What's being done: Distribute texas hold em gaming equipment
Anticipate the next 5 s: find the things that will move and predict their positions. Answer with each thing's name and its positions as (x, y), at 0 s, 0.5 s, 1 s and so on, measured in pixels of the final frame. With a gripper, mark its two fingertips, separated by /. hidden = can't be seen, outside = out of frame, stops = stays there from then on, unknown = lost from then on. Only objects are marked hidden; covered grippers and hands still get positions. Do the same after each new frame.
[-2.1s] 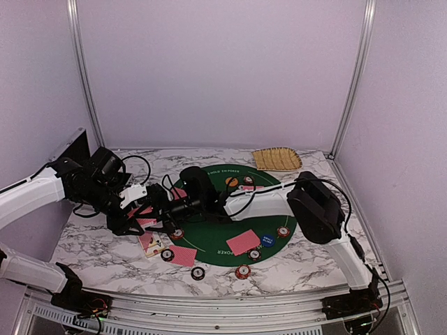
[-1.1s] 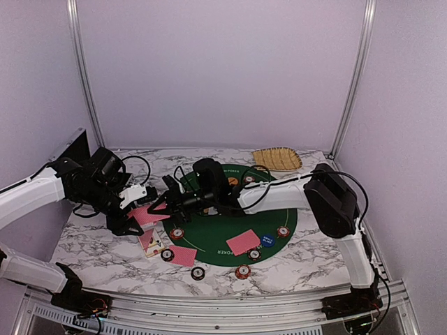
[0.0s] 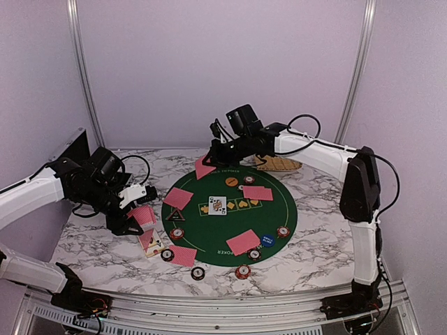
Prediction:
queen of clubs card: (217, 205) (217, 205) hidden hidden hidden hidden (217, 205) (217, 205) (210, 206) (207, 207) hidden
black-suit number card: (205, 165) hidden hidden hidden hidden hidden (213, 203) (213, 203) (211, 203) (210, 203) hidden
robot's right gripper: (203, 165)/(203, 165) (222, 183)/(222, 183) (217, 189)/(217, 189) (211, 194)/(212, 192) (207, 208)/(211, 202) (194, 212)/(208, 197) (222, 196)/(239, 195) (213, 202)/(228, 204) (205, 206)/(219, 209) (200, 209)/(217, 213) (160, 205)/(177, 214)

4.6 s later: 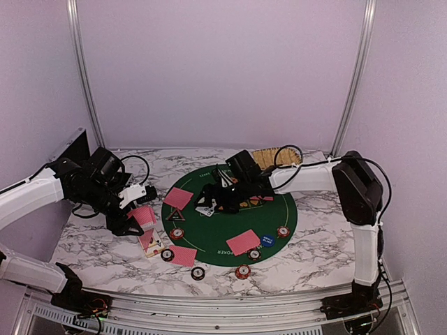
red-suit number card: (142, 216) (142, 216) (142, 216) (142, 215) (146, 214) (155, 214) (164, 213) hidden hidden hidden hidden
robot's right gripper: (195, 205)/(214, 211) (154, 206)/(170, 217) (139, 213)/(153, 226) (130, 218)/(143, 231) (142, 215)/(152, 225) (150, 212)/(155, 217) (163, 211)/(163, 211) (198, 193)/(198, 193) (228, 179)/(228, 179) (218, 190)/(218, 190) (213, 204)/(215, 201)

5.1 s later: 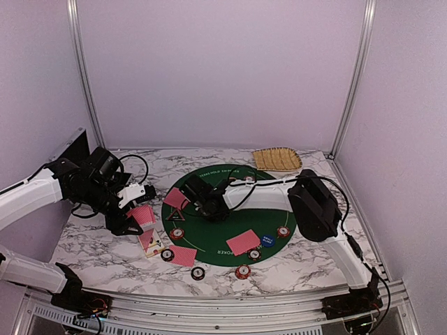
red-suit number card: hidden hidden (216, 207) (216, 207) (216, 207) (216, 206) (218, 208) (222, 210) stops
robot's right gripper: (212, 207)/(215, 202) (205, 215)/(216, 198) (202, 200)/(225, 186) (199, 178)/(219, 183) (159, 208)/(176, 216) (192, 189)/(211, 192) (189, 197)/(209, 197) (198, 204)/(218, 202) (194, 201)/(213, 201) (164, 191)/(180, 198) (150, 208)/(164, 219)

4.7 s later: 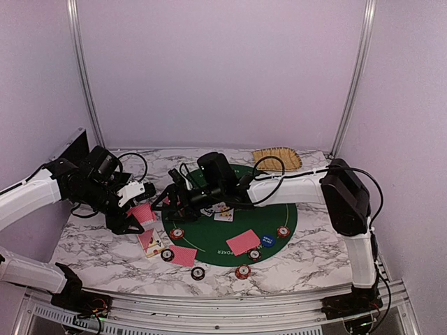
red-backed playing card: (142, 213) (142, 213) (142, 213) (143, 213) (146, 213) (149, 213) (154, 211) (176, 209) (207, 210) (237, 211) (237, 212)
robot's right gripper: (153, 207)/(168, 216) (146, 211)/(159, 223) (133, 213)/(146, 225) (134, 216)/(146, 228) (146, 211)/(156, 223) (151, 210)/(154, 214) (158, 209)/(158, 209) (187, 197)/(187, 197) (234, 199)/(234, 199) (242, 207)/(242, 207) (243, 208)/(247, 210)

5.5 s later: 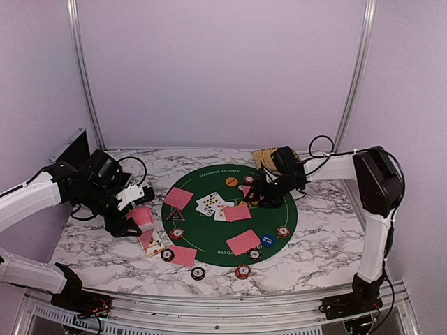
red-backed playing card: (140, 216) (140, 216) (140, 216) (141, 216) (142, 215) (144, 215) (147, 214) (148, 214) (155, 212) (188, 202) (224, 200)
robot's right gripper: (245, 200)/(259, 205) (193, 183)/(210, 190) (159, 209)/(172, 220) (140, 213)/(152, 224) (132, 218)/(143, 231) (141, 217)/(149, 225) (149, 213)/(154, 218) (154, 212)/(155, 213) (164, 210)/(164, 210) (193, 201)/(193, 201) (243, 192)/(243, 192)

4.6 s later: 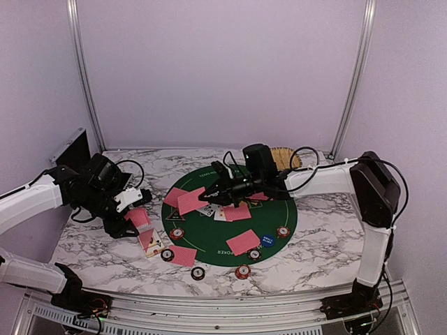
deck of red-backed cards: (139, 219) (137, 218) (137, 218) (137, 218) (136, 216) (135, 216) (133, 214) (131, 213) (129, 211) (128, 212) (126, 216)
red-backed playing card: (193, 200) (229, 200) (242, 206) (243, 210) (244, 210) (240, 210) (240, 210) (239, 210) (237, 211) stops
robot's left gripper: (132, 218)/(137, 234) (130, 217)/(136, 232) (130, 217)/(136, 232) (129, 217)/(136, 232) (129, 217)/(136, 232) (127, 217)/(134, 231) (125, 215)/(133, 230) (124, 214)/(132, 228) (122, 213)/(130, 226) (117, 212)/(127, 224) (116, 219)/(128, 229)
robot's right gripper: (200, 198)/(200, 198) (245, 194)/(245, 194) (247, 205)/(247, 205) (251, 208)/(251, 208) (251, 210)/(251, 210) (246, 207)/(253, 209) (248, 209)/(256, 210) (242, 202)/(251, 203) (240, 206)/(248, 207) (243, 198)/(253, 199) (272, 186)/(283, 190)

